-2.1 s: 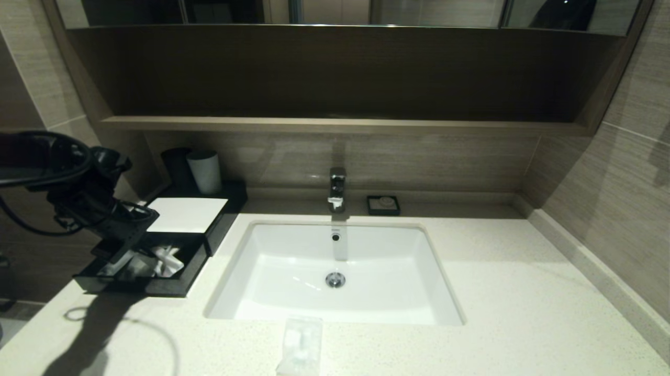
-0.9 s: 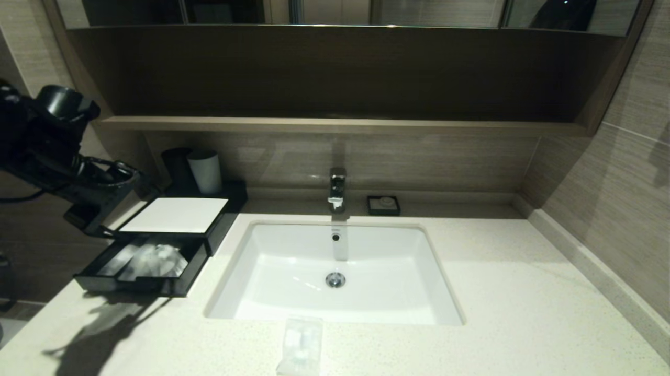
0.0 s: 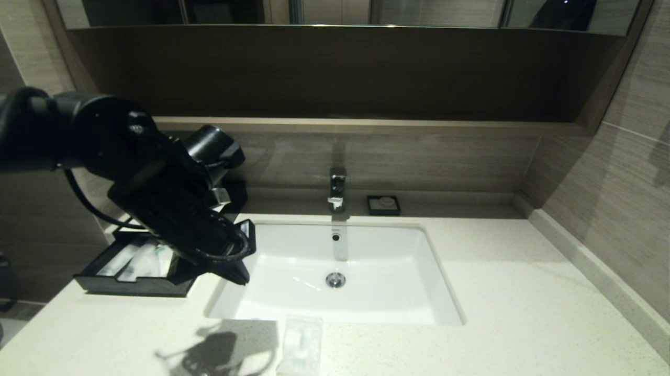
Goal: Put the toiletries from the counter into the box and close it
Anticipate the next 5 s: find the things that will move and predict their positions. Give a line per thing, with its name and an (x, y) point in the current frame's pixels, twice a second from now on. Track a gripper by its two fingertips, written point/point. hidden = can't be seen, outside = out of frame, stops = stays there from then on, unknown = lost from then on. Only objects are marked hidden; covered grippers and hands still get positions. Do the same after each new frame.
robot's left gripper: (243, 280)/(245, 279) (282, 332)/(284, 332) (284, 335)/(296, 333) (270, 342)/(315, 333) (266, 348)/(323, 337) (266, 348)/(327, 338) (266, 348)/(327, 340) stops

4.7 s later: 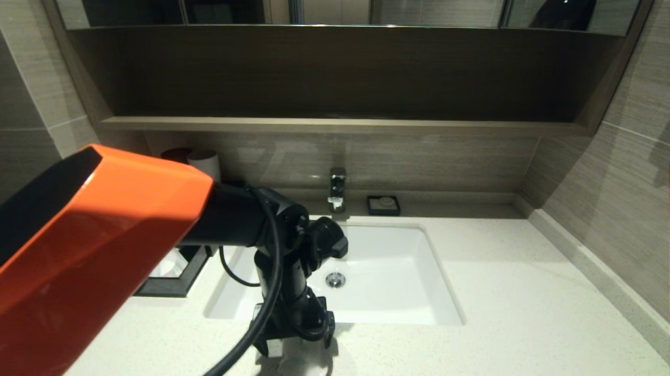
small translucent toiletry packet: (300, 348) (299, 348) (296, 339) (292, 324) (260, 292) (215, 263) (179, 249) (174, 248) (168, 247) (153, 242) (144, 244)
robot's left gripper: (265, 349)/(326, 344) (273, 348)/(319, 344) (296, 346)/(297, 346) (298, 334)/(299, 334) (259, 286)/(260, 286) (213, 259)/(215, 259) (175, 246)/(176, 246) (168, 241)/(170, 240) (173, 240)/(174, 239) (156, 231)/(157, 231) (143, 239)/(145, 238)

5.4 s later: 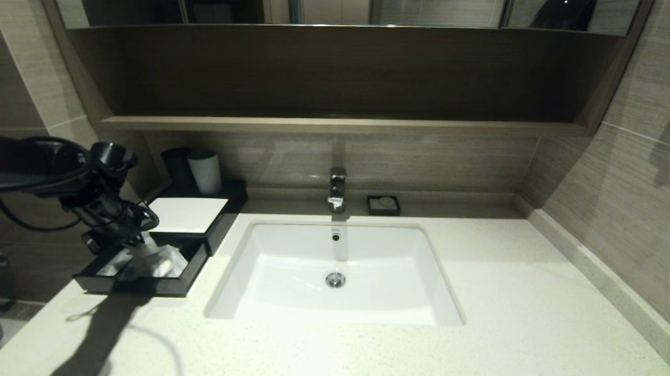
small translucent toiletry packet: (140, 252) (137, 254) (136, 257) (134, 257) (130, 254) (127, 253) (126, 253) (126, 254) (126, 255) (127, 259) (129, 260)
robot's left gripper: (139, 245)/(140, 244) (135, 249)/(136, 248) (134, 254)/(135, 253) (129, 260)/(141, 253) (114, 262)/(150, 240) (105, 252)/(150, 224) (112, 247)/(142, 229) (125, 243)/(127, 243) (122, 248)/(123, 247) (124, 254)/(126, 253) (138, 248)/(139, 247)

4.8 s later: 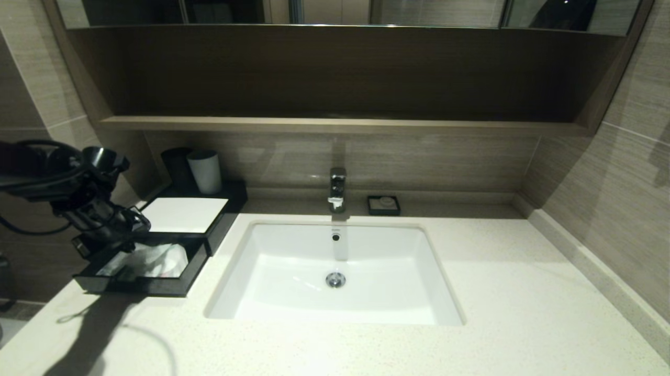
small translucent toiletry packet: (128, 260) (130, 261) (131, 263) (131, 263) (130, 260) (130, 260) (130, 261) (131, 262) (137, 260) (142, 258) (147, 257)
robot's left gripper: (130, 250)/(132, 249) (143, 250)/(145, 249) (148, 255)/(149, 254) (148, 251)/(150, 251) (132, 239)/(133, 238) (119, 258)/(120, 257) (129, 261)/(130, 260) (137, 265)/(138, 264) (141, 263)/(143, 263) (145, 259)/(147, 258) (151, 258)/(152, 258)

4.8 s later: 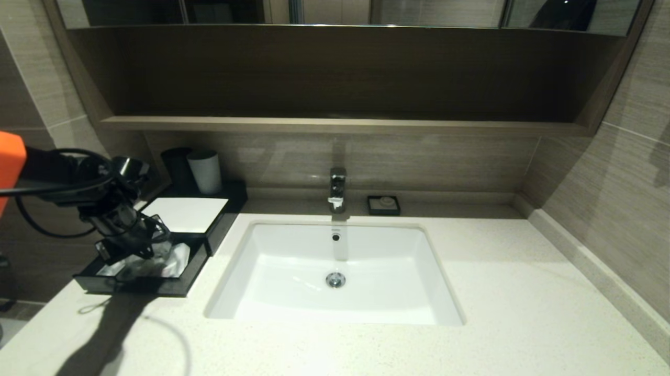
small translucent toiletry packet: (146, 257) (149, 256) (149, 254) (148, 252) (148, 252) (148, 252) (148, 252) (150, 249) (152, 245) stops
black box drawer: (144, 265) (144, 265) (144, 265) (144, 265) (144, 265) (144, 265) (144, 265) (147, 262) (151, 258) (154, 255) (156, 252)
white toiletry packet: (165, 261) (165, 261) (165, 261) (165, 261) (165, 261) (165, 261) (165, 261) (168, 258) (171, 254) (173, 252) (175, 249)
robot's left gripper: (148, 257)/(150, 256) (153, 260)/(154, 259) (147, 246)/(148, 246) (132, 257)/(134, 256) (120, 287)/(121, 286) (129, 300)/(131, 300) (141, 292)/(143, 291) (146, 280)/(147, 280) (151, 272)/(153, 272) (159, 262)/(160, 262) (163, 255)/(164, 254)

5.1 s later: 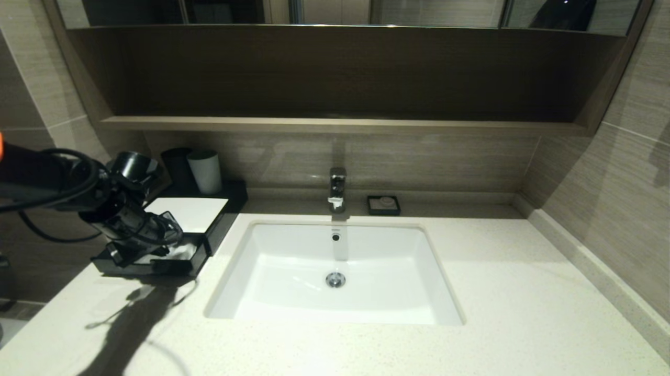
black box drawer: (156, 252) (156, 252) (156, 252) (156, 252) (156, 252) (156, 252) (158, 249) (160, 247) (162, 244) (164, 241) (167, 238)
robot's left gripper: (163, 254)/(165, 253) (165, 245)/(166, 244) (161, 236)/(162, 236) (151, 266)/(152, 266) (153, 280)/(154, 280) (158, 277)/(160, 276) (162, 269)/(163, 268) (165, 264)/(166, 264) (167, 261)/(169, 260) (171, 258)/(172, 258) (172, 253)/(174, 252)

